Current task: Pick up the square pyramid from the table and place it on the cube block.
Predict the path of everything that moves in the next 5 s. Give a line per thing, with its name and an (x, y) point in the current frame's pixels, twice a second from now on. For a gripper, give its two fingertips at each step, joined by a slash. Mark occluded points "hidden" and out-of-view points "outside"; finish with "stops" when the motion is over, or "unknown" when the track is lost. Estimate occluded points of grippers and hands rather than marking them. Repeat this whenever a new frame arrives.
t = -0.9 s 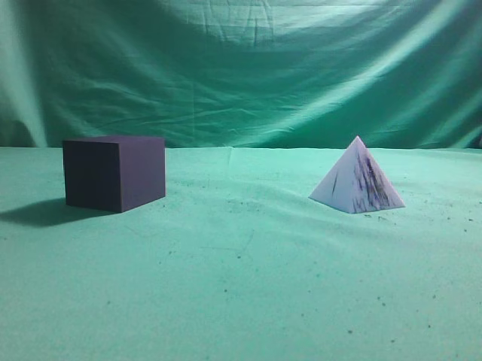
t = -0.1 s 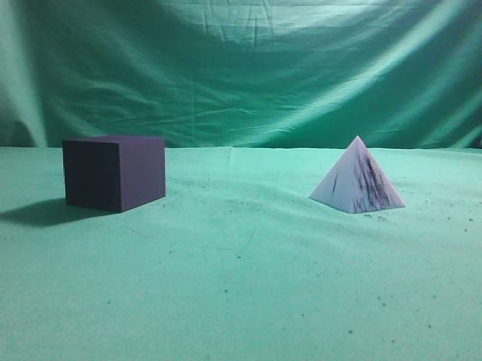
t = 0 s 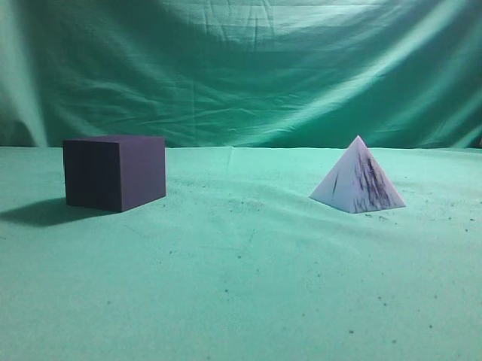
white marbled square pyramid: (357, 181) (357, 181) (357, 181) (357, 181) (357, 181) (358, 181) (359, 181) (353, 164) (317, 79) (266, 59) (206, 82)
black robot gripper: outside outside outside outside (356, 79)/(400, 87) (349, 121)/(396, 121) (342, 163)/(391, 156) (330, 179)/(380, 167) (296, 92)/(343, 82) (242, 70)/(294, 62) (174, 92)/(236, 86)

